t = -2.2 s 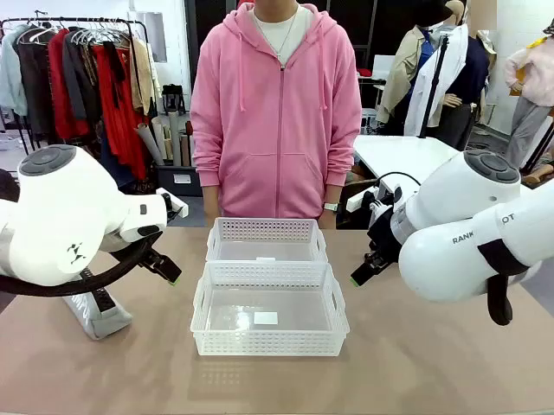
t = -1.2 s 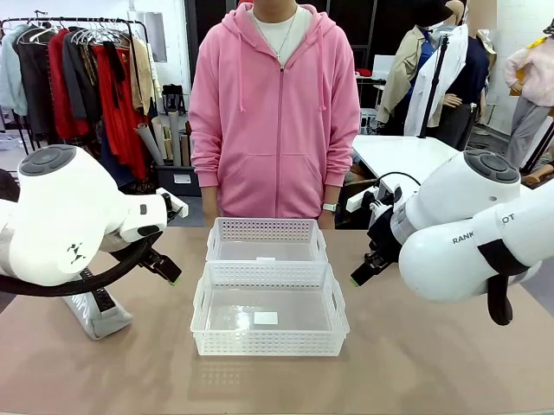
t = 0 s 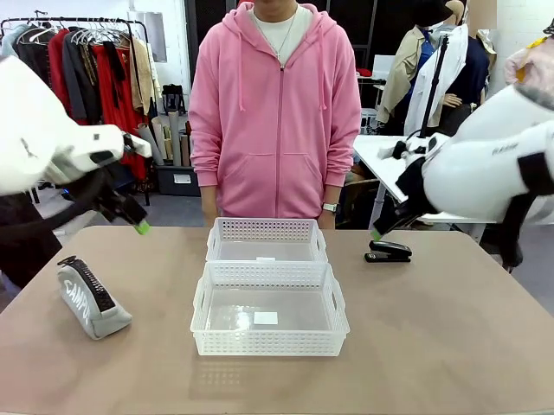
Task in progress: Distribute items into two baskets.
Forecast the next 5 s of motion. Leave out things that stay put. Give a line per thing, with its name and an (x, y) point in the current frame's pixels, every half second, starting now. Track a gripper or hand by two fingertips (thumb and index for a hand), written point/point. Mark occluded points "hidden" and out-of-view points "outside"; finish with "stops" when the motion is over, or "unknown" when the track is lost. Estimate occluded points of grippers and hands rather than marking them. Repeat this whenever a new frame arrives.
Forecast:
hand on the left: (220, 237)/(215, 247) (220, 237)/(215, 247) (220, 236)/(215, 246) (230, 215)/(225, 222) (195, 188)/(169, 196) (174, 196)/(131, 207) (172, 203)/(127, 216) (171, 207)/(125, 220) (173, 209)/(127, 221) (175, 210)/(131, 223) (178, 212)/(134, 224)
robot's left gripper: (143, 231)/(115, 219) (88, 194)/(64, 191) (43, 166)/(21, 171) (35, 160)/(13, 165) (36, 157)/(16, 162) (36, 158)/(15, 163) (36, 158)/(15, 163) (46, 163)/(23, 169) (62, 170)/(29, 181) (67, 188)/(20, 198) (84, 210)/(35, 225)
robot's right gripper: (403, 224)/(375, 235) (446, 204)/(421, 204) (489, 199)/(468, 191) (518, 185)/(499, 176) (524, 185)/(505, 175) stops

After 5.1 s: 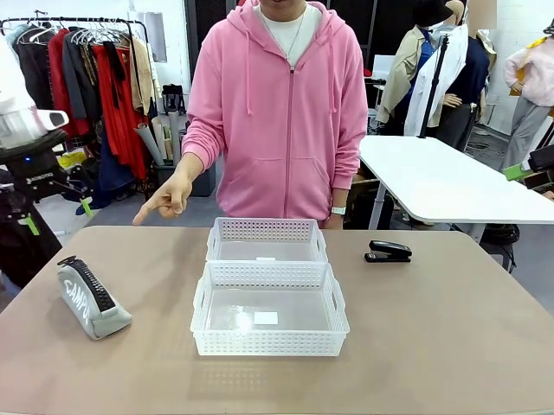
gray zippered pencil case: (93, 299) (93, 299) (93, 299) (93, 299) (93, 299) (93, 299) (92, 300) (91, 301) (91, 302) (91, 300) (75, 273)
hand on the left: (178, 212)/(135, 224) (178, 213)/(135, 226) (179, 213)/(137, 225) (180, 212)/(138, 224) (181, 211)/(139, 223) (181, 210)/(140, 222) (190, 207)/(157, 219) (225, 211)/(210, 220) (233, 226)/(227, 234) (224, 236)/(218, 247) (227, 237)/(222, 247)
robot's left gripper: (87, 214)/(39, 230) (98, 233)/(53, 251) (103, 256)/(59, 274) (107, 277)/(63, 295) (107, 287)/(64, 305) (108, 286)/(66, 303) (99, 295)/(78, 304) (90, 299)/(87, 300) (89, 300)/(87, 301) (89, 300)/(87, 301) (84, 276)/(81, 277)

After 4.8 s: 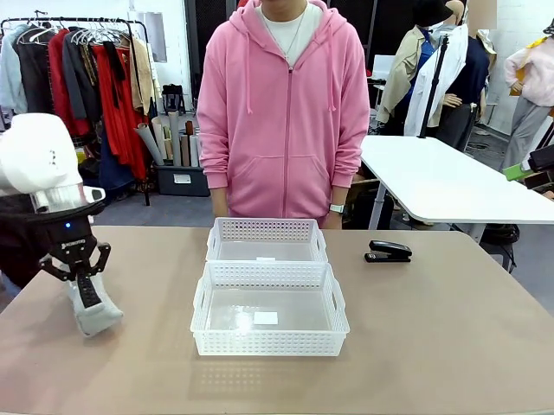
gray zippered pencil case: (90, 297) (53, 237) (42, 203) (46, 204) (47, 204) (47, 204) (47, 204) (47, 204) (47, 204) (47, 204) (70, 206)
hand on the left: (227, 237)/(222, 247) (227, 237)/(222, 247) (227, 237)/(222, 247) (226, 236)/(221, 247) (239, 217)/(238, 226) (269, 180)/(269, 187) (280, 170)/(274, 180) (277, 182)/(267, 195) (276, 184)/(267, 199) (278, 188)/(268, 205) (279, 192)/(269, 207)
hand on the right: (324, 242)/(327, 253) (324, 243)/(328, 254) (325, 243)/(328, 254) (324, 243)/(328, 254) (323, 243)/(327, 255) (320, 244)/(324, 255) (316, 243)/(319, 254) (311, 241)/(314, 252) (311, 241)/(314, 252) (312, 244)/(315, 255) (314, 244)/(318, 255)
robot's left gripper: (88, 293)/(86, 294) (64, 243)/(61, 243) (47, 200)/(45, 199) (51, 204)/(49, 203) (52, 204)/(50, 204) (52, 204)/(50, 204) (52, 204)/(50, 204) (52, 204)/(50, 204) (52, 204)/(50, 204) (52, 204)/(50, 204) (72, 208)/(71, 207)

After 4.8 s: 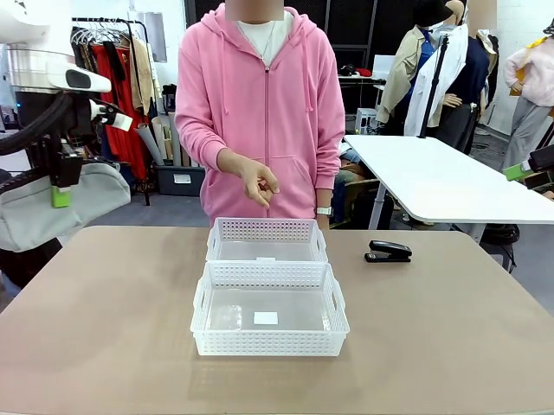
gray zippered pencil case: (57, 206) (88, 206) (121, 205) (145, 211) (168, 218) (178, 220) (165, 218) (102, 235) stops
hand on the left: (278, 191)/(268, 207) (280, 194)/(271, 208) (281, 193)/(270, 208) (282, 193)/(271, 208) (282, 193)/(271, 207) (285, 162)/(280, 169) (309, 98)/(278, 54) (294, 107)/(267, 69) (296, 107)/(271, 69) (299, 107)/(276, 70) (299, 116)/(278, 85)
robot's left gripper: (60, 206)/(59, 205) (91, 209)/(90, 209) (125, 208)/(124, 208) (150, 215)/(149, 215) (169, 221)/(168, 221) (180, 222)/(180, 221) (169, 220)/(168, 219) (107, 238)/(106, 237) stops

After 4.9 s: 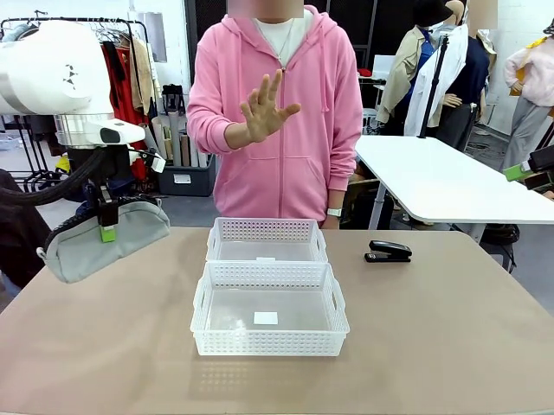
gray zippered pencil case: (106, 238) (106, 238) (106, 238) (106, 238) (108, 246) (119, 267) (149, 277) (187, 274) (223, 275) (251, 280) (263, 279)
hand on the left: (300, 107)/(280, 70) (294, 154)/(273, 143) (287, 200)/(266, 216) (285, 218)/(263, 244) (286, 217)/(264, 241) (286, 212)/(265, 237) (285, 210)/(266, 235) (287, 211)/(269, 234) (291, 212)/(274, 236) (294, 214)/(278, 238) (294, 214)/(278, 238)
robot's left gripper: (110, 241)/(109, 240) (110, 241)/(109, 240) (110, 241)/(109, 240) (110, 241)/(109, 240) (113, 244)/(112, 243) (118, 270)/(118, 268) (152, 283)/(152, 281) (190, 275)/(190, 273) (220, 278)/(221, 276) (249, 282)/(249, 280) (261, 280)/(261, 278)

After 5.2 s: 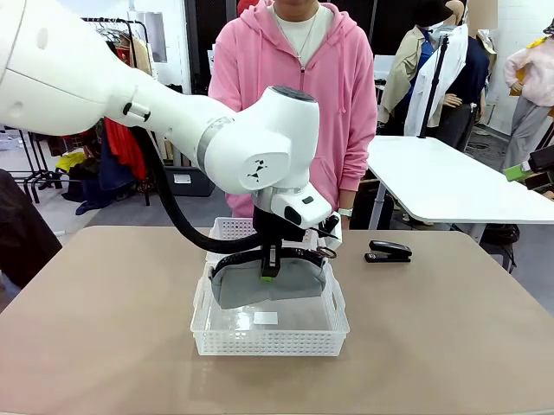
gray zippered pencil case: (268, 278) (272, 292) (271, 305) (270, 311) stops
hand on the left: (294, 214)/(278, 238) (293, 214)/(277, 238) (292, 214)/(275, 238) (290, 212)/(274, 236) (273, 219)/(259, 239) (246, 230)/(236, 245) (224, 239)/(218, 250) (229, 240)/(223, 251) stops
robot's left gripper: (266, 279)/(266, 277) (271, 291)/(271, 289) (269, 305)/(269, 303) (269, 311)/(269, 308) (270, 311)/(270, 294) (270, 295)/(267, 263) (262, 290)/(255, 259) (264, 293)/(258, 262) (265, 292)/(258, 261) (261, 277)/(251, 250) (201, 214)/(190, 197)

